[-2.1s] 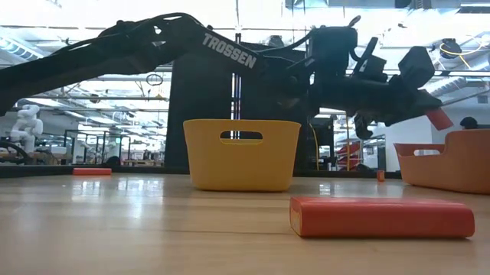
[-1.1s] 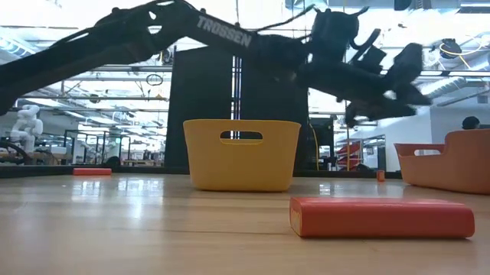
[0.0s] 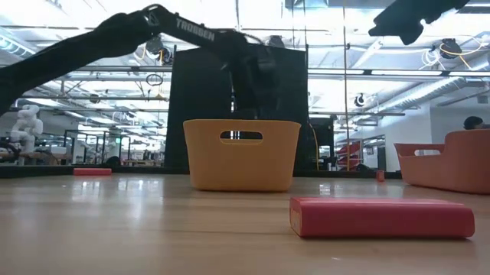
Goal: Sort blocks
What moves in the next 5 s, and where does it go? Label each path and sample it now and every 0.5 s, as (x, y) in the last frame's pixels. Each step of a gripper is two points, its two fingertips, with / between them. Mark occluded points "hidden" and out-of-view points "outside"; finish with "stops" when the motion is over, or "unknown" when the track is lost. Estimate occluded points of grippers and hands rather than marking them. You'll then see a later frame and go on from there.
red block: hidden hidden hidden hidden hidden hidden hidden hidden (339, 113) (430, 74) (454, 76)
robot's left gripper: (255, 146)/(253, 148) (252, 153)/(250, 155) (250, 166)/(247, 169) (258, 172)/(254, 175) (256, 174)/(253, 176) (255, 175)/(252, 176) (253, 174)/(251, 175) (266, 152)/(264, 153) (321, 119)/(319, 120) (419, 81)/(423, 80) (450, 105)/(458, 104)
robot's right gripper: (373, 23)/(369, 33) (345, 52)/(344, 60) (321, 75)/(323, 81) (314, 88)/(317, 94) (314, 87)/(317, 93) (315, 87)/(317, 94) (330, 73)/(332, 84) (352, 24)/(351, 39) outside/(370, 12) outside outside

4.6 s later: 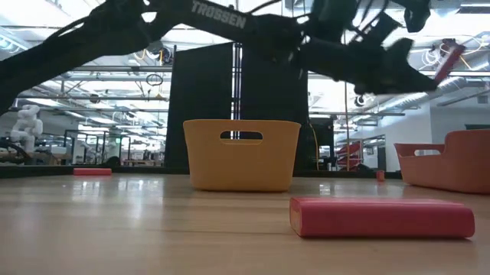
red block: (448, 66) (456, 79) (459, 87) (458, 88) hidden hidden hidden hidden hidden hidden hidden
robot's left gripper: (430, 86)/(436, 85) (449, 107)/(458, 107) (443, 110)/(452, 109) (435, 110)/(456, 108) (434, 92)/(459, 94) (392, 108)/(404, 111) (283, 83)/(284, 74) (223, 53)/(228, 51) (143, 100)/(152, 103) (93, 148)/(103, 155) (94, 163)/(102, 167)
robot's right gripper: outside outside outside outside outside outside outside/(373, 6) (346, 20)/(342, 35) (331, 15)/(325, 30) stops

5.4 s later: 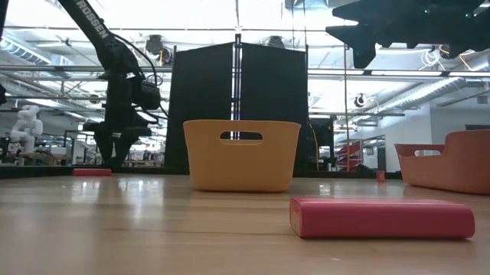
red block: (92, 172) (92, 172) (92, 172) (111, 172) (130, 173) (149, 173) stops
robot's left gripper: (106, 162)/(118, 165) (100, 162)/(115, 165) (99, 161)/(114, 164) (102, 164)/(103, 164) (126, 170)/(126, 170) (175, 164)/(175, 164) (195, 142)/(195, 142) (165, 167)/(168, 167) (161, 166)/(164, 169) (161, 166)/(163, 170) (161, 156)/(161, 158)
robot's right gripper: (331, 13)/(325, 28) (334, 6)/(326, 22) (336, 2)/(327, 18) outside/(333, 2) outside outside outside outside outside outside outside/(341, 1)

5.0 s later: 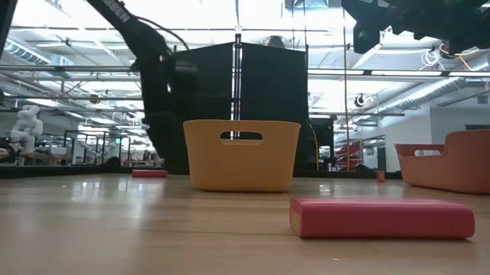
red block: (149, 173) (157, 170) (165, 167) (191, 160) (288, 137) (385, 115) (442, 116) (442, 142) hidden hidden hidden
robot's left gripper: (161, 156)/(161, 158) (157, 173)/(156, 176) (156, 177)/(156, 178) (200, 153)/(200, 152) (291, 79)/(293, 77) (384, 100)/(389, 97) (454, 107)/(460, 104) (443, 118)/(457, 113) (432, 126)/(453, 119) (388, 127)/(404, 119) (327, 153)/(341, 147)
robot's right gripper: outside/(341, 1) outside/(342, 2) outside/(342, 0) outside outside outside outside outside outside outside outside

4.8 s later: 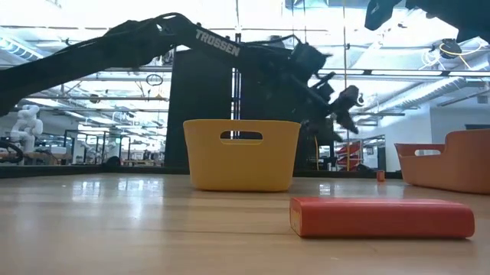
red block: hidden hidden hidden hidden hidden hidden hidden hidden (17, 119) (233, 82) (333, 94)
robot's left gripper: (343, 140)/(358, 133) (280, 136)/(289, 136) (203, 76)/(204, 66) outside outside outside outside outside outside (240, 80)/(245, 73) (340, 89)/(344, 81)

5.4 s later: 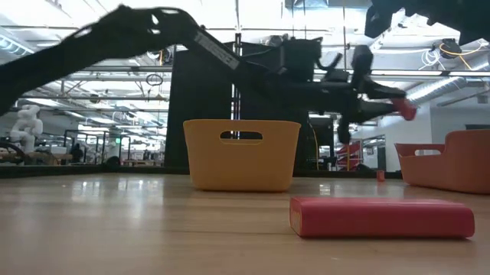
red block: (403, 106) (430, 120) (433, 121) hidden hidden hidden hidden hidden hidden hidden hidden
robot's left gripper: (400, 104)/(403, 96) (429, 115)/(434, 108) (433, 118)/(440, 111) (432, 120)/(443, 108) (399, 130)/(409, 121) (377, 131)/(386, 123) (330, 112)/(338, 108) (281, 101)/(288, 96) (243, 61)/(247, 52) (242, 55)/(245, 47) (242, 55)/(245, 47)
robot's right gripper: outside outside outside outside outside outside/(345, 14) (353, 23)/(361, 32) (352, 100)/(364, 102) (372, 156)/(386, 156) (372, 171)/(387, 171) (368, 176)/(382, 176)

